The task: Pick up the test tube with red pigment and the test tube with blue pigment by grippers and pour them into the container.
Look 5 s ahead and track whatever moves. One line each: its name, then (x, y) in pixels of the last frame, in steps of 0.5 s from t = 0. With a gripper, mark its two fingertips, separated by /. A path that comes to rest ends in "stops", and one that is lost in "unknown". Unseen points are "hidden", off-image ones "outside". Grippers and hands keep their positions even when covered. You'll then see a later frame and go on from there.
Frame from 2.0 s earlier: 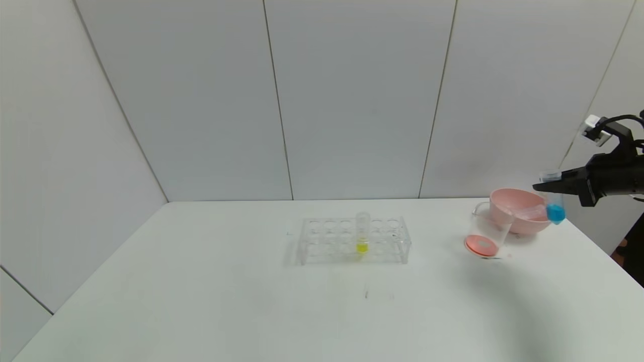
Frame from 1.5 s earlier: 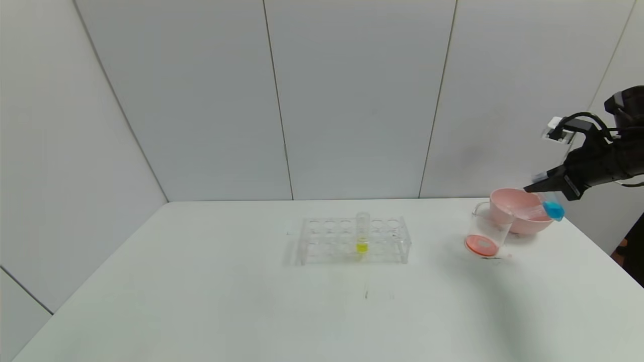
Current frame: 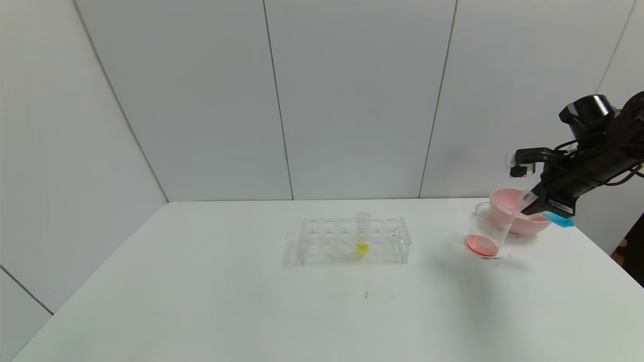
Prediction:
test tube with blue pigment: (548, 210) (551, 210) (549, 209) (547, 206) (547, 202) (546, 196) (544, 188) (541, 180) (530, 177) (525, 178) (533, 187)
black robot gripper: (521, 212)/(526, 205) (524, 214)/(528, 206) (522, 215)/(526, 206) (522, 214)/(526, 204) (522, 212)/(525, 201) (521, 209)/(524, 198) (520, 204)/(522, 193) (519, 199)/(521, 188) (509, 193)/(511, 183) (505, 182)/(503, 176) (513, 176)/(525, 169)

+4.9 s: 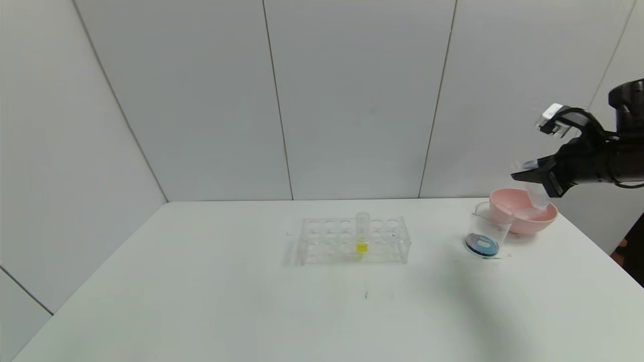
test tube with blue pigment: (531, 186) (545, 190) (559, 194) (553, 197) (535, 200) (516, 202) (520, 211) stops
black robot gripper: (511, 176)/(522, 169) (528, 177)/(542, 172) (545, 178)/(562, 175) (543, 177)/(562, 175) (528, 176)/(550, 174) (513, 174)/(537, 172) (491, 166)/(525, 164) (456, 156)/(498, 151) (504, 127)/(562, 122) outside outside

